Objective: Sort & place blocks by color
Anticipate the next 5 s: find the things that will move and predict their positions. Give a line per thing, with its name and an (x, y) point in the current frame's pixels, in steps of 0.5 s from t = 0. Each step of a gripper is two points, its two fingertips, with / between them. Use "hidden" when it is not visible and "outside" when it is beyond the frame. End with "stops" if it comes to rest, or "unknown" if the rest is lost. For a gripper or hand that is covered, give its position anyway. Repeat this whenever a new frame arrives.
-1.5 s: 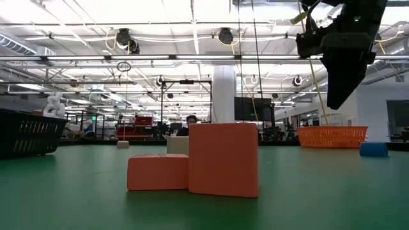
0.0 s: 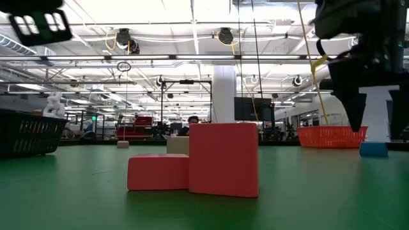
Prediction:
blue rounded block: (374, 149) (374, 149) (374, 149) (363, 133) (355, 103) (359, 52) hidden hidden hidden hidden hidden
robot's left gripper: outside (62, 5)/outside (63, 7)/outside (73, 14)/outside (116, 34)/(108, 13) (155, 57)/(156, 49) (150, 72)/(153, 67) (147, 85)/(150, 81) (166, 104)/(170, 100) (184, 120)/(190, 118) (186, 125)/(193, 123)
robot's right gripper: (395, 127)/(360, 125) (398, 132)/(362, 129) (397, 149)/(359, 144) (393, 149)/(377, 147) (357, 102)/(350, 104) outside outside outside outside outside (378, 81)/(363, 117)

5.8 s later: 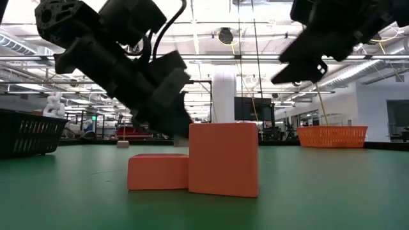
short plain wooden block: (187, 138) (229, 66) (248, 16) (244, 9) (241, 13) (255, 48) (291, 90) (311, 104) hidden hidden hidden
robot's left gripper: (193, 140)/(199, 139) (233, 66)/(238, 58) (246, 16)/(252, 7) (249, 7)/outside (248, 10)/outside (231, 42)/(254, 15) (213, 79)/(239, 69) (215, 87)/(241, 72) (217, 96)/(241, 82) (183, 106)/(209, 105) (126, 134)/(153, 136)
robot's right gripper: (280, 49)/(275, 74) (256, 14)/(250, 37) outside/(242, 17) outside/(238, 1) outside (246, 44)/(248, 49) (287, 86)/(292, 87) (310, 109)/(316, 108) (314, 118)/(328, 115) (301, 117)/(318, 117) (298, 115)/(314, 116)

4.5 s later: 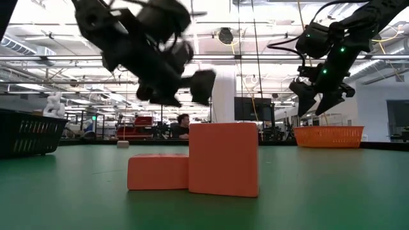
long plain wooden block: (123, 144) (123, 144) (123, 144) (127, 144) (139, 139) (171, 111) (207, 69) (209, 68) (209, 69) (212, 78) (237, 89)
robot's left gripper: (183, 106)/(209, 105) (126, 134)/(153, 136) (114, 140)/(141, 142) (109, 148)/(126, 149) (127, 147)/(136, 148) (173, 114)/(180, 112) (194, 77)/(201, 74) (194, 76)/(200, 75) (195, 74)/(199, 75) (196, 68)/(206, 68) (197, 68)/(206, 66)
robot's right gripper: (301, 117)/(318, 117) (298, 115)/(314, 116) (294, 114)/(309, 116) (294, 114)/(309, 116) (297, 120)/(312, 122) (262, 85)/(272, 99) (252, 36)/(256, 66) (221, 39)/(227, 68) (216, 51)/(220, 66) (217, 57)/(218, 61) (238, 80)/(240, 82)

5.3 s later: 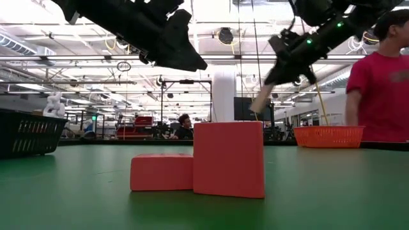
long plain wooden block: (264, 93) (291, 103) (312, 112) (316, 113) hidden hidden hidden hidden hidden hidden hidden
robot's left gripper: (197, 69)/(206, 67) (196, 76)/(205, 74) (191, 84)/(200, 83) (191, 90)/(200, 89) (186, 99)/(195, 98) (199, 115)/(208, 114) (198, 127)/(208, 123) (205, 133)/(212, 132) (199, 138)/(204, 139) (197, 145)/(199, 147) (186, 149)/(186, 149)
robot's right gripper: (265, 84)/(267, 85) (304, 100)/(306, 100) (314, 105)/(316, 105) (317, 108)/(324, 108) (311, 88)/(323, 89) (306, 79)/(319, 82) (300, 81)/(312, 86) (295, 93)/(308, 96) (290, 90)/(302, 94) stops

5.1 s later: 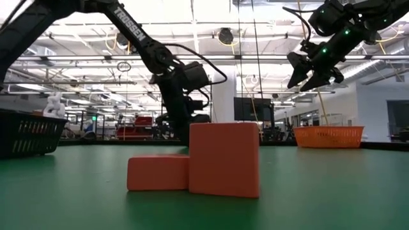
robot's left gripper: (185, 150)/(185, 150) (206, 117)/(209, 117) (200, 115)/(211, 111) (196, 121)/(207, 116) (195, 131)/(205, 126) (192, 134)/(200, 130) (193, 136)/(201, 132) (199, 130)/(205, 128) (191, 138)/(201, 135) (183, 144)/(192, 143) (186, 137)/(195, 136)

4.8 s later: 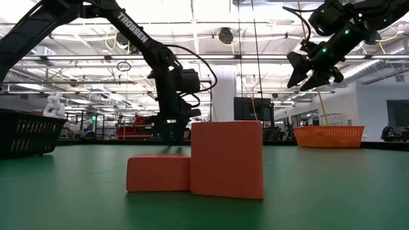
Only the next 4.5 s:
small blue block: hidden hidden hidden (184, 145) (170, 147) (164, 147) (163, 147) (163, 147) (160, 147) (171, 140)
robot's left gripper: (169, 146)/(178, 146) (203, 129)/(212, 127) (194, 141)/(202, 139) (180, 145)/(189, 145) (162, 148)/(172, 149) (162, 111)/(172, 113) (159, 118)/(173, 120) (150, 142)/(172, 142) (154, 149)/(165, 149) (159, 145)/(169, 146)

